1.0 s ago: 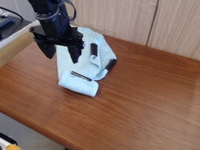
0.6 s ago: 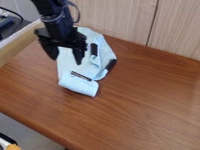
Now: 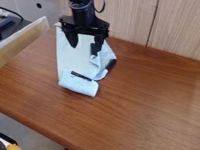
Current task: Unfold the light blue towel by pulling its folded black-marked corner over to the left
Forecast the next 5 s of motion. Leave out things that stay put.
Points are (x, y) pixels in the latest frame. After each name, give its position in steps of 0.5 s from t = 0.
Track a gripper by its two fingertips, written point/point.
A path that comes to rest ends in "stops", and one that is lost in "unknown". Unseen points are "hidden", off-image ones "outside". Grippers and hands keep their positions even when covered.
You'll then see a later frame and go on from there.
light blue towel with black corners: (82, 60) (82, 60) (82, 60) (82, 60) (82, 60) (82, 60) (82, 60) (80, 61) (76, 62) (72, 64) (71, 66)
black robot gripper: (74, 48)/(98, 52) (83, 49)/(105, 51) (85, 53)/(105, 53) (88, 55)/(102, 55) (91, 58)/(98, 58) (93, 58)/(95, 58) (87, 48)/(89, 48) (68, 40)/(70, 41) (42, 52)/(45, 53) (25, 72)/(27, 73) (18, 77)/(26, 76)

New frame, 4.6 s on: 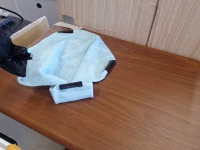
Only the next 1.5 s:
light blue towel with black corners: (71, 65) (70, 66) (70, 67) (69, 69)
black robot gripper: (21, 76)/(24, 77) (17, 77)/(27, 76) (13, 77)/(29, 75) (10, 78)/(32, 75)

